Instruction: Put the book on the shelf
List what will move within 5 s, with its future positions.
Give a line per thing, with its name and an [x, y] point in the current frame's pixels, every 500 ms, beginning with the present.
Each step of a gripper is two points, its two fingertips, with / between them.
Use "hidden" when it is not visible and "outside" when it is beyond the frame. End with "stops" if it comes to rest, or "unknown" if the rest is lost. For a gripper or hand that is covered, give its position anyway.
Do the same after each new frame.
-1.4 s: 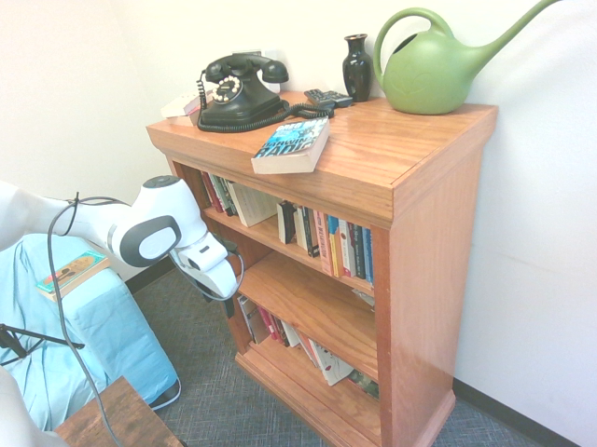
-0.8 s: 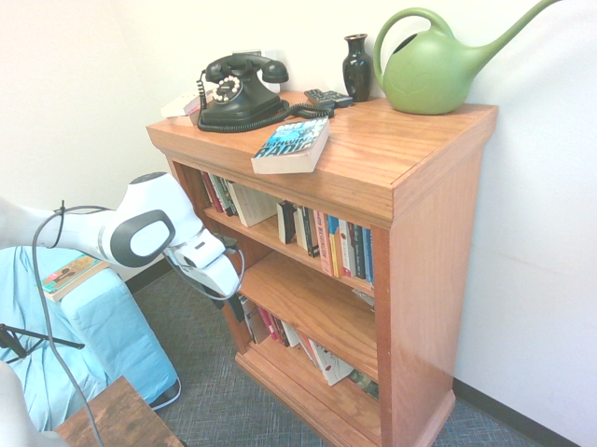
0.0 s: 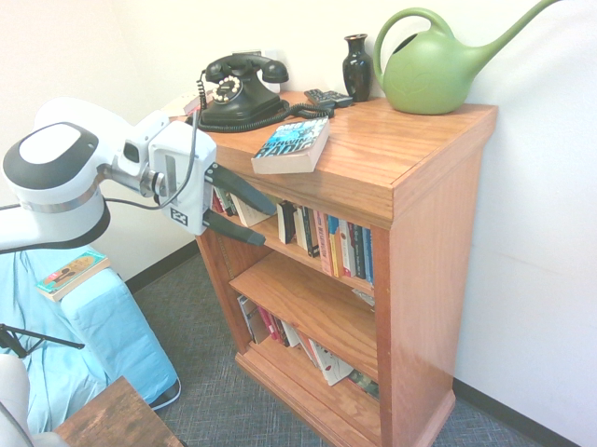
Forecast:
blue paperback book: [293, 145] [293, 145] [293, 145] [293, 145] [293, 145] [293, 145] [293, 145] [294, 145] [253, 146] [182, 184] [167, 218]
gripper: [275, 202]/[267, 232] [284, 144]/[279, 187] [290, 154]/[287, 199] [284, 136]/[281, 179] [302, 132]/[298, 177] [304, 135]/[300, 179] [302, 140]/[299, 168] [299, 152]/[298, 161] [258, 164]/[257, 172] [156, 209]/[155, 212] [154, 262]/[152, 262]

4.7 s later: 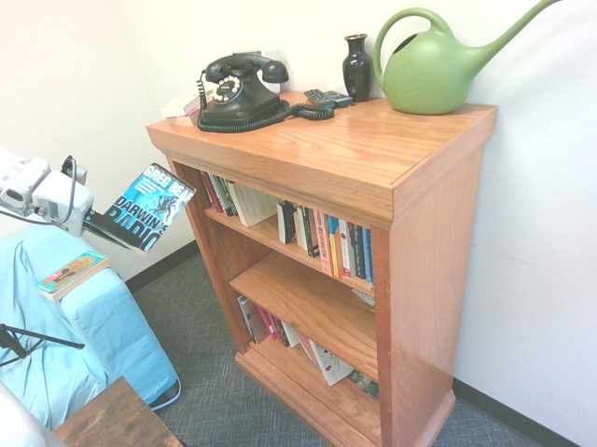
blue paperback book: [147, 209] [180, 224] [208, 228] [222, 221] [229, 218] [236, 215] [245, 212] [248, 210] [250, 210] [252, 209] [255, 207]
gripper: [140, 242]/[139, 244] [175, 260]/[172, 260] [196, 257]/[191, 256] [217, 252]/[212, 251] [223, 247]/[218, 246] [228, 240]/[224, 239] [241, 235]/[236, 233] [243, 234]/[238, 233] [244, 234]/[240, 233] [246, 232]/[242, 231] [250, 233]/[241, 231]

